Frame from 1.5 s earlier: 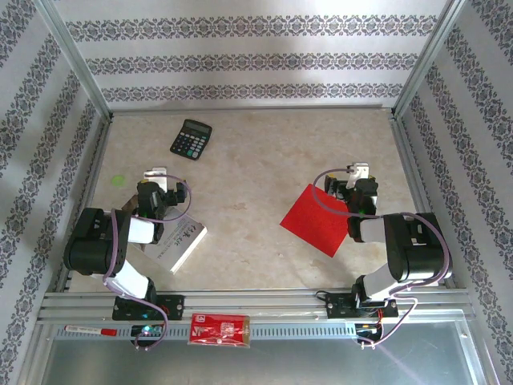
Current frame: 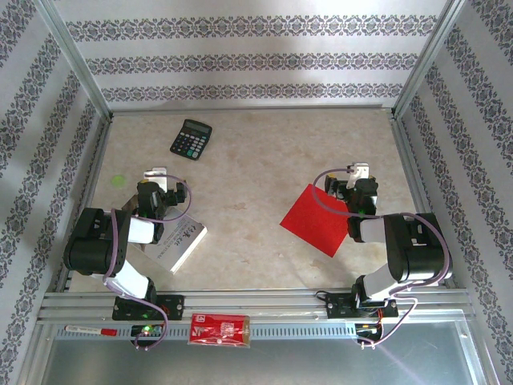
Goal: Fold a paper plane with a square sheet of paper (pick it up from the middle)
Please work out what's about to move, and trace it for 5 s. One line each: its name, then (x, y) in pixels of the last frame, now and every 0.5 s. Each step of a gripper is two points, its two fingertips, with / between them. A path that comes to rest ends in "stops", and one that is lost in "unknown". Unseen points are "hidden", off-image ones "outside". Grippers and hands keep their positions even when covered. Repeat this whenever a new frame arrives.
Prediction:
red square paper sheet: (320, 220) (320, 220) (320, 220) (311, 217) (268, 206) (259, 203) stops
robot's left gripper: (152, 180)/(179, 180) (138, 164)/(167, 158) (194, 170)/(221, 168) (199, 175)/(226, 175) (195, 183)/(223, 181) (215, 190)/(242, 190) (241, 191)/(267, 199) (245, 193)/(270, 203) (244, 194)/(269, 204) stops
robot's right gripper: (333, 175)/(360, 176) (363, 154)/(388, 168) (309, 211)/(325, 215) (298, 216)/(312, 218) (254, 203)/(267, 206) (289, 171)/(305, 180) (314, 188)/(337, 199) stops

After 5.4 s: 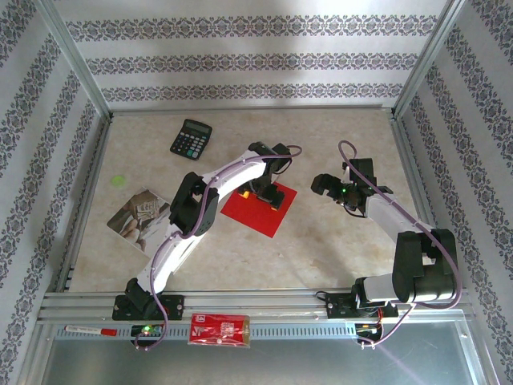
red square paper sheet: (259, 203) (259, 203) (258, 203) (267, 200) (276, 197) (272, 206) (265, 210) (263, 210) stops
robot's left gripper: (248, 198)/(271, 208) (249, 199)/(271, 209) (250, 200)/(270, 208) (260, 205)/(267, 208) (279, 195)/(281, 194) (269, 205)/(272, 204) (257, 212)/(262, 211) (256, 211)/(263, 209) stops
robot's right gripper: (316, 186)/(338, 197) (316, 186)/(338, 197) (316, 186)/(338, 197) (316, 186)/(338, 197) (315, 185)/(337, 196) (295, 194)/(316, 200) (282, 199)/(295, 203) (272, 196)/(279, 198) (268, 191)/(273, 193) (261, 190)/(266, 192) (268, 184)/(274, 187)

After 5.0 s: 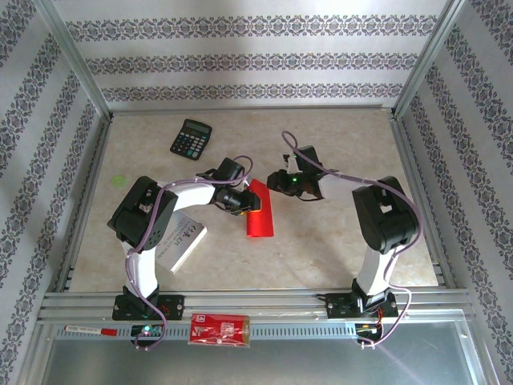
robot's left gripper: (252, 211)/(259, 210) (251, 211)/(260, 210) (253, 212)/(260, 211) (252, 219)/(258, 220) stops
robot's right gripper: (268, 184)/(274, 187) (284, 193)/(291, 195) (290, 192)/(297, 195) (301, 195)/(308, 197) (301, 195)/(308, 198) (301, 196)/(308, 199) stops

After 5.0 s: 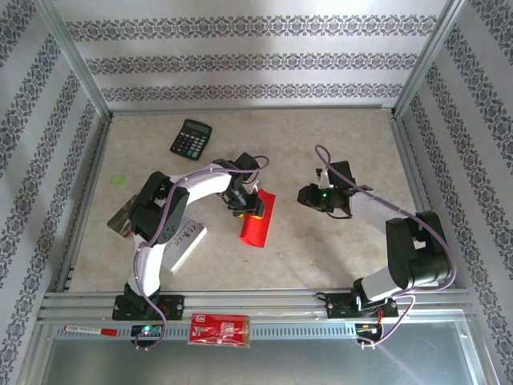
robot's right gripper: (299, 199)/(306, 201) (299, 199)/(306, 201) (299, 199)/(306, 202) (298, 200)/(305, 202) (297, 200)/(304, 203) (290, 204)/(295, 206) stops

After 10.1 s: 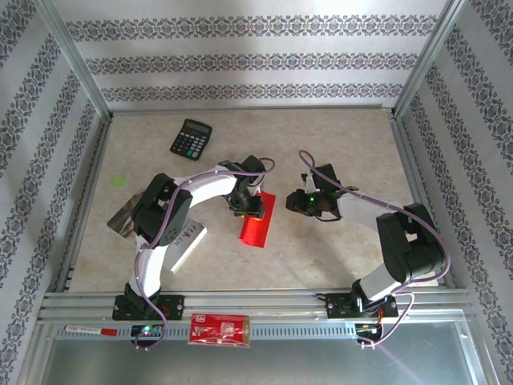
robot's left gripper: (249, 219)/(258, 220) (249, 219)/(259, 220) (249, 219)/(258, 220) (249, 219)/(258, 220) (249, 219)/(258, 220) (249, 219)/(258, 220) (248, 218)/(263, 219) (241, 213)/(257, 214) (252, 210)/(258, 209) (249, 201)/(257, 200) (255, 210)/(261, 209)
robot's right gripper: (287, 205)/(292, 207) (285, 206)/(291, 208) (277, 207)/(277, 208) (267, 211)/(267, 211) (267, 215)/(267, 215) (268, 215)/(268, 215) (269, 215)/(269, 215) (265, 212)/(265, 212) stops

